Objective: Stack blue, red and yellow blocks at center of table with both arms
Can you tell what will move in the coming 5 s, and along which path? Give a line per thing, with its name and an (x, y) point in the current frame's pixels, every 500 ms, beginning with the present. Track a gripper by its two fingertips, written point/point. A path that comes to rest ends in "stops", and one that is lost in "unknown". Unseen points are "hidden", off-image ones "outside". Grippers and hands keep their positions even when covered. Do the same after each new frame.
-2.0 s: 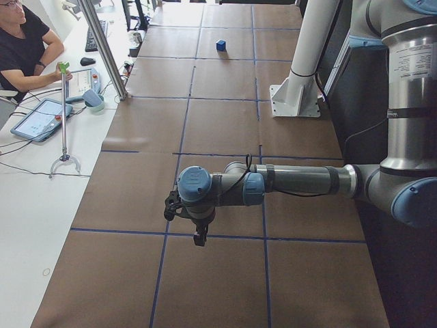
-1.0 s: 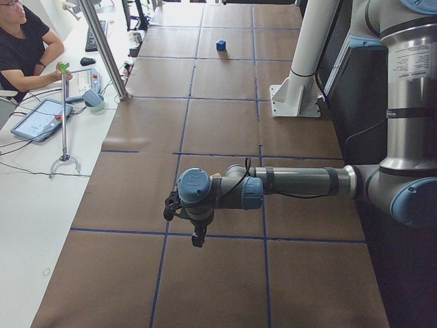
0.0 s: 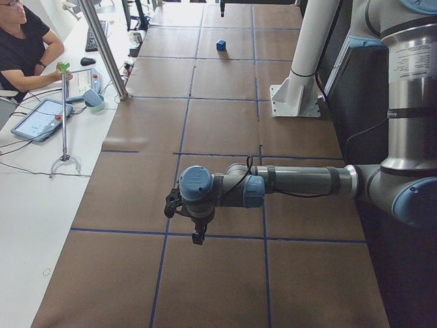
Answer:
blue block: (221, 46) (221, 46) (221, 46) (221, 46) (221, 46) (221, 46) (221, 46) (219, 47) (217, 56) (215, 71) (213, 87)
robot's left gripper: (202, 238)/(209, 214) (203, 235)/(210, 211) (203, 234)/(210, 210) (203, 233)/(210, 209) (205, 232)/(212, 208) (209, 229)/(216, 205) (210, 228)/(217, 204) stops
robot's right gripper: (222, 17)/(222, 12) (220, 28)/(224, 23) (219, 37)/(224, 32) (220, 43)/(225, 37) (219, 46)/(223, 40) (218, 46)/(223, 41) (218, 48)/(222, 42) (219, 49)/(222, 45) (207, 53)/(211, 49) (210, 71)/(212, 67) (211, 93)/(213, 87)

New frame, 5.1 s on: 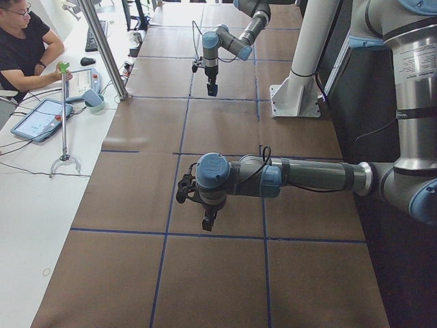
blue block: (212, 90) (214, 91) (215, 93) (217, 95) stops
robot's left gripper: (210, 225)/(217, 201) (210, 223)/(217, 199) (210, 222)/(217, 198) (209, 221)/(217, 197) (209, 221)/(217, 197) (209, 220)/(217, 197) (199, 200)/(208, 179) (201, 191)/(206, 172) (198, 193)/(201, 175) stops
robot's right gripper: (211, 94)/(213, 89) (213, 97)/(214, 91) (215, 99)/(216, 93) (216, 99)/(217, 93) (216, 100)/(217, 94) (215, 99)/(217, 89) (214, 74)/(215, 67) (216, 57)/(218, 51) (218, 59)/(220, 52) stops

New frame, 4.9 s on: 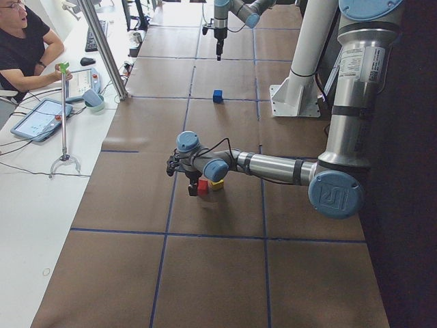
red block: (202, 187) (202, 187) (201, 184) (199, 178) (197, 150) (204, 116) (217, 89) stops
robot's left gripper: (196, 195)/(200, 178) (201, 197)/(204, 180) (203, 197)/(206, 181) (203, 191)/(205, 181) (194, 158)/(196, 149) (207, 116)/(208, 108) (219, 94)/(220, 87) stops
robot's right gripper: (218, 60)/(220, 54) (218, 60)/(220, 53) (219, 59)/(220, 53) (219, 59)/(220, 53) (218, 59)/(220, 52) (216, 54)/(218, 48) stops

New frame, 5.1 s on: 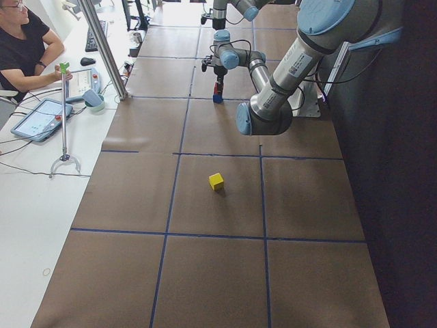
robot's left gripper: (220, 94)/(221, 88) (219, 94)/(220, 88) (219, 95)/(220, 86) (217, 90)/(219, 80) (212, 91)/(214, 80) (211, 116)/(217, 105) (216, 150)/(218, 136) (218, 172)/(215, 157) (222, 183)/(216, 167) (223, 185)/(217, 169) (223, 189)/(217, 173)

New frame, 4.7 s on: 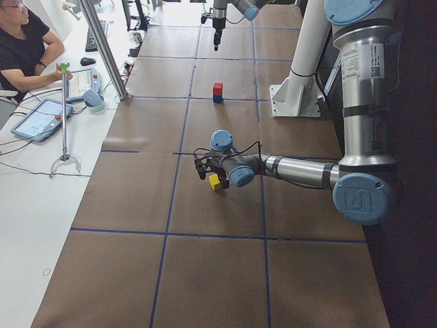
yellow block: (216, 181) (216, 180) (215, 180) (212, 169) (201, 133) (208, 106) (213, 83) (214, 79) stops
robot's left gripper: (223, 187)/(217, 170) (223, 190)/(216, 174) (221, 189)/(216, 175) (215, 178)/(211, 169) (203, 141)/(202, 132) (209, 105)/(208, 97) (215, 87)/(214, 81) (216, 85)/(216, 78) (217, 85)/(217, 79) stops

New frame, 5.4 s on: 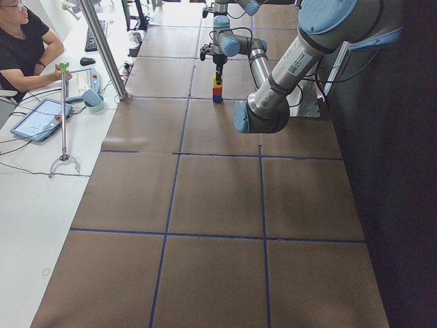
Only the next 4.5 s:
robot's left gripper: (219, 85)/(220, 79) (219, 85)/(220, 79) (219, 83)/(220, 72) (213, 78)/(215, 66) (207, 102)/(214, 90) (193, 148)/(205, 134) (183, 204)/(197, 185) (197, 232)/(207, 209) (201, 237)/(208, 212) (201, 238)/(209, 213)
robot's right gripper: (217, 45)/(219, 38) (217, 45)/(219, 38) (217, 45)/(219, 38) (216, 43)/(218, 36) (213, 30)/(214, 25) (215, 10)/(215, 5) (220, 3)/outside (222, 3)/outside stops

